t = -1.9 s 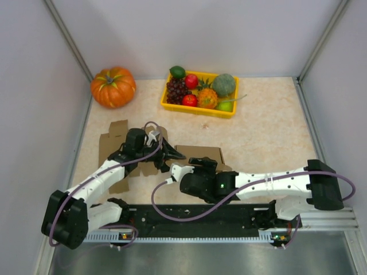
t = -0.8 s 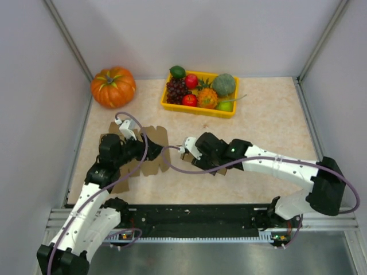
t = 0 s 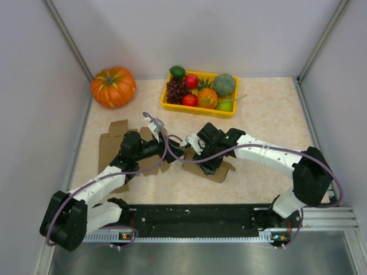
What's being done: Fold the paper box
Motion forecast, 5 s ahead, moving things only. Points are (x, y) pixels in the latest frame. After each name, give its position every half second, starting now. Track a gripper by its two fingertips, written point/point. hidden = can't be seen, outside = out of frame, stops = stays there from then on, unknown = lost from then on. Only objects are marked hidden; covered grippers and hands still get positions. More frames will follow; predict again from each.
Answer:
brown cardboard box: (206, 164) (206, 165) (207, 165) (207, 165) (207, 166) (207, 169) (209, 170) (210, 171) (205, 166) (202, 163) (202, 163)
robot's left gripper: (180, 144)/(186, 151) (183, 145)/(187, 149) (188, 148)/(188, 148) (189, 147)/(189, 147) (190, 147)/(190, 147) (188, 152)/(188, 152) (188, 158)/(188, 158) (189, 158)/(189, 158) (184, 154)/(184, 154) (180, 154)/(180, 154) (180, 153)/(180, 153)
robot's right gripper: (206, 173)/(210, 166) (206, 174)/(210, 167) (207, 173)/(211, 166) (206, 173)/(211, 166) (206, 173)/(211, 166) (206, 175)/(210, 168) (201, 170)/(214, 158) (207, 178)/(219, 164) (202, 170)/(212, 159) (198, 165)/(213, 152) (222, 159)/(235, 153)

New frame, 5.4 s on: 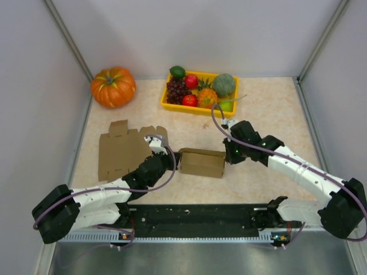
brown cardboard box: (202, 163) (204, 164) (205, 166) (205, 167) (205, 169) (205, 171) (206, 171) (206, 171) (208, 171) (211, 171) (212, 171)
robot's left gripper: (181, 154)/(181, 154) (182, 154)/(182, 154) (183, 156)/(183, 156) (184, 159)/(184, 159) (184, 159)/(184, 159) (183, 160)/(183, 160) (183, 162)/(183, 162) (185, 160)/(185, 160) (186, 163)/(186, 163) (189, 165)/(189, 165) (190, 164)/(190, 164)
robot's right gripper: (226, 159)/(227, 159) (226, 160)/(226, 160) (227, 162)/(228, 162) (215, 162)/(234, 155) (209, 173)/(217, 153) (201, 180)/(206, 160) (202, 174)/(207, 160) (201, 174)/(207, 160) (201, 174)/(208, 159) (213, 163)/(231, 154) (225, 155)/(236, 160)

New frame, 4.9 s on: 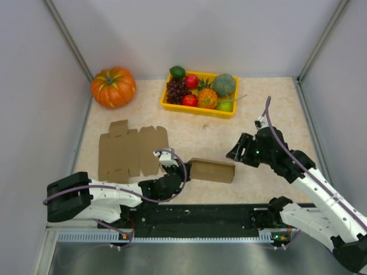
brown cardboard box: (212, 171) (213, 170) (213, 170) (213, 171) (214, 173) (216, 175) (216, 175) (216, 175) (217, 176) stops
robot's left gripper: (190, 164)/(190, 164) (190, 164)/(190, 164) (190, 165)/(190, 165) (190, 165)/(190, 165) (189, 165)/(190, 165) (183, 176)/(194, 179) (182, 160)/(193, 157) (193, 168)/(200, 165) (196, 167)/(199, 166) (198, 171)/(202, 171) (189, 168)/(199, 168)
robot's right gripper: (227, 155)/(238, 158) (231, 164)/(237, 168) (231, 167)/(235, 170) (213, 146)/(221, 149) (199, 158)/(204, 159) (202, 161)/(206, 161) (206, 162)/(213, 162) (234, 160)/(247, 165) (234, 173)/(241, 178) (236, 174)/(242, 178) (235, 170)/(248, 176)

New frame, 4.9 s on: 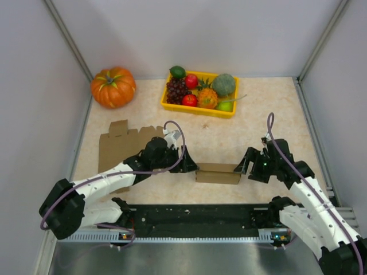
brown cardboard box: (218, 174) (218, 173) (220, 174) (223, 175) (225, 180) (244, 172) (261, 163) (267, 162) (276, 158) (284, 153) (287, 151)
robot's left gripper: (189, 168)/(199, 168) (194, 172)/(198, 171) (198, 175)/(200, 175) (199, 177)/(201, 177) (195, 193)/(198, 193) (210, 176)/(218, 177) (233, 149)/(240, 149) (191, 143)/(198, 146) (182, 148)/(190, 153) (153, 146)/(171, 146) (135, 153)/(143, 145)
robot's right gripper: (235, 170)/(249, 176) (236, 172)/(242, 176) (237, 171)/(242, 176) (237, 172)/(243, 178) (236, 173)/(248, 181) (233, 164)/(251, 169) (251, 142)/(273, 144) (247, 162)/(264, 155) (270, 160)/(282, 152) (259, 139)/(277, 132) (168, 130)/(181, 133)

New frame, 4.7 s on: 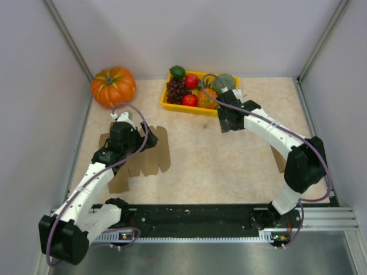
flat cardboard box blank: (132, 154) (132, 154) (135, 153) (138, 153) (139, 152) (140, 151) (152, 141) (183, 112) (198, 133) (202, 153) (199, 154)
robot's left gripper: (140, 145)/(156, 139) (135, 154)/(142, 146) (139, 153)/(146, 144) (150, 136)/(165, 140) (129, 144)/(140, 138) (133, 154)/(139, 148) (144, 142)/(157, 140) (136, 139)/(151, 138) (138, 147)/(149, 136) (149, 174)/(153, 159) (159, 153)/(169, 144)
robot's right gripper: (230, 129)/(250, 125) (161, 133)/(172, 137) (154, 147)/(159, 149) (172, 128)/(172, 128) (172, 142)/(178, 144) (165, 144)/(171, 146) (166, 141)/(166, 141) (191, 116)/(192, 116) (194, 149)/(194, 149) (209, 178)/(209, 178) (208, 178)/(208, 178)

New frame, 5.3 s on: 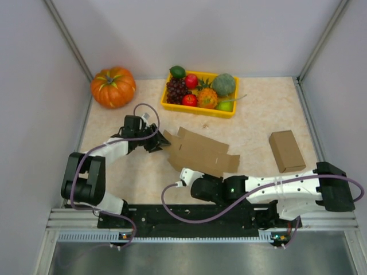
flat cardboard box blank: (201, 154) (195, 158) (195, 159) (195, 159) (193, 161) (191, 162) (190, 161) (190, 160) (192, 160) (196, 157) (199, 155)
robot's left gripper: (165, 147)/(170, 144) (170, 135)/(170, 135) (176, 130)/(176, 130) (171, 125)/(173, 127) (185, 106)/(186, 107) (192, 120)/(192, 122) (188, 118)/(189, 121) (188, 122)/(188, 126) (192, 122)/(192, 122) (158, 137)/(161, 137) (174, 146)/(175, 147)
robot's right gripper: (207, 179)/(208, 179) (200, 172)/(214, 155) (206, 132)/(213, 122) (202, 134)/(202, 134) (198, 136)/(198, 136) (197, 135)/(197, 135) (197, 137)/(197, 136) (197, 135)/(197, 135) (197, 136)/(197, 135) (201, 132)/(201, 132) (200, 129)/(200, 128)

